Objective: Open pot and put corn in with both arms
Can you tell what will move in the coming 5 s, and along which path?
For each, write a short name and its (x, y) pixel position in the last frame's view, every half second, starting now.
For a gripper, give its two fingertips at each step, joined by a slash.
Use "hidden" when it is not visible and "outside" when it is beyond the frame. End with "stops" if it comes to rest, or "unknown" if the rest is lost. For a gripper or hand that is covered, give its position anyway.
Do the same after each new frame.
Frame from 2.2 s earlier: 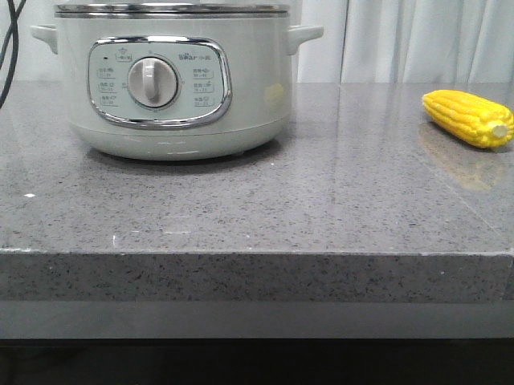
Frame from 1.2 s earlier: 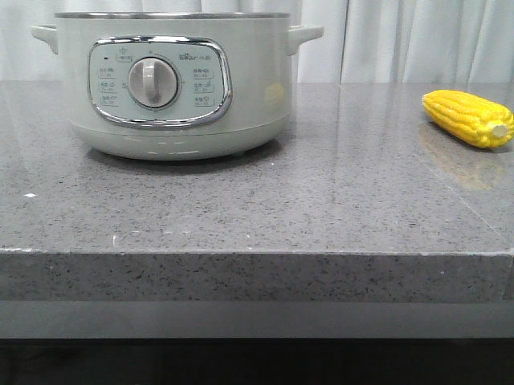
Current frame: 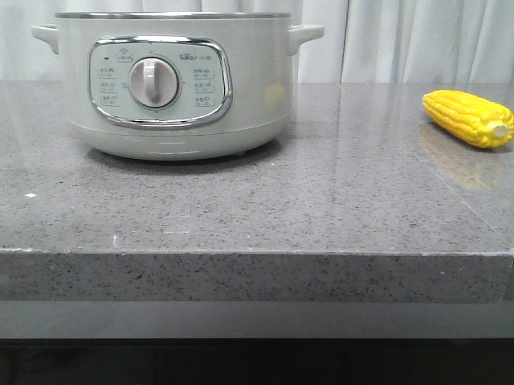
yellow corn cob: (468, 119) (468, 119) (468, 119) (468, 119) (472, 106) hidden hidden hidden (185, 14) hidden hidden
robot's right gripper: outside outside (478, 50)/outside (454, 110)/(502, 107) (465, 100)/(502, 98) outside outside outside (203, 15)/(233, 18) (200, 16)/(239, 19) outside

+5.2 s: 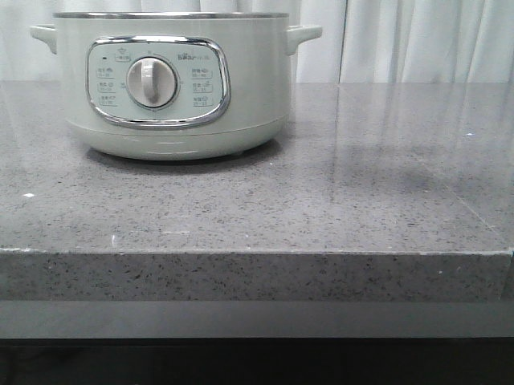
glass pot lid with steel rim: hidden hidden hidden hidden hidden (217, 1) (205, 1) (186, 2) (174, 4) stops

